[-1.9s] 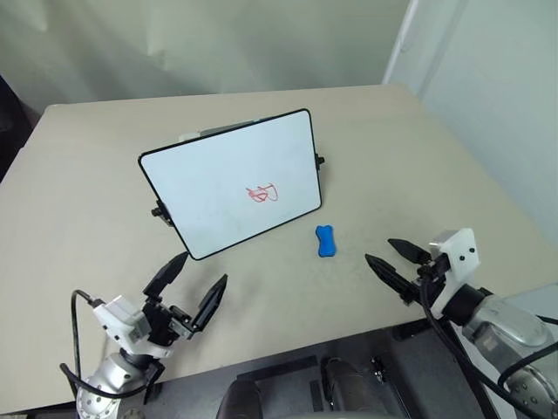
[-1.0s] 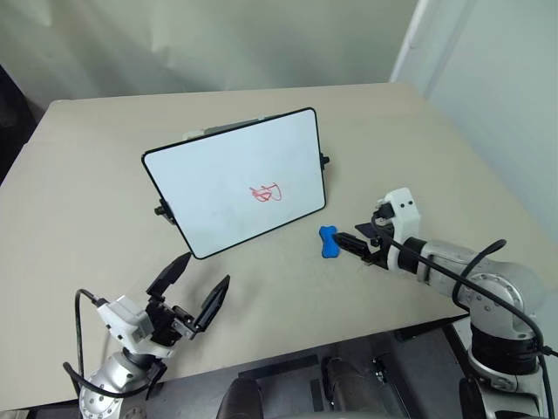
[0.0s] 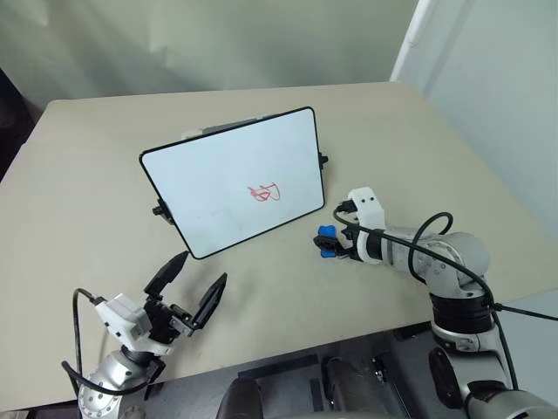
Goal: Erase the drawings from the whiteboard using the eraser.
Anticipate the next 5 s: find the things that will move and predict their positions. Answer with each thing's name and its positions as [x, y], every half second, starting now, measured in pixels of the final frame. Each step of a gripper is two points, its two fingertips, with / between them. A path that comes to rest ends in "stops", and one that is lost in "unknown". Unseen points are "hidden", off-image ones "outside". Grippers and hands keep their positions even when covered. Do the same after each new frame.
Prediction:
blue bone-shaped eraser: [328, 241] [326, 241] [325, 237] [322, 239] [322, 216] [304, 191] [282, 192] [286, 192] [288, 206] [286, 172] [281, 204]
right gripper: [314, 239]/[341, 230] [312, 244]/[339, 235] [323, 247]/[336, 237] [325, 249]/[334, 240] [326, 227]/[335, 218] [309, 203]/[316, 193] [289, 201]/[294, 192] [292, 201]/[298, 192] [294, 215]/[299, 206] [293, 183]/[299, 174] [288, 214]/[293, 204]

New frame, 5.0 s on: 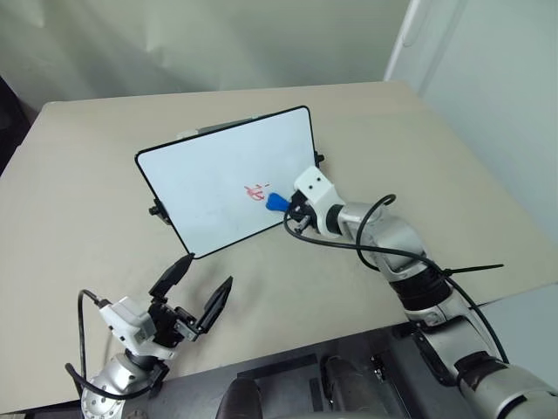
blue bone-shaped eraser: [281, 204] [276, 210] [272, 190] [268, 196] [261, 193] [255, 177] [258, 184] [248, 173] [251, 170] [276, 174] [331, 203]
right gripper: [288, 214]/[293, 204] [283, 219]/[288, 210] [278, 199]/[284, 190] [275, 204]/[281, 194] [268, 202]/[274, 192] [263, 187]/[268, 177] [265, 193]/[270, 183] [257, 183]/[261, 173] [261, 180]/[265, 170] [284, 185]/[289, 175] [335, 215]/[343, 206]

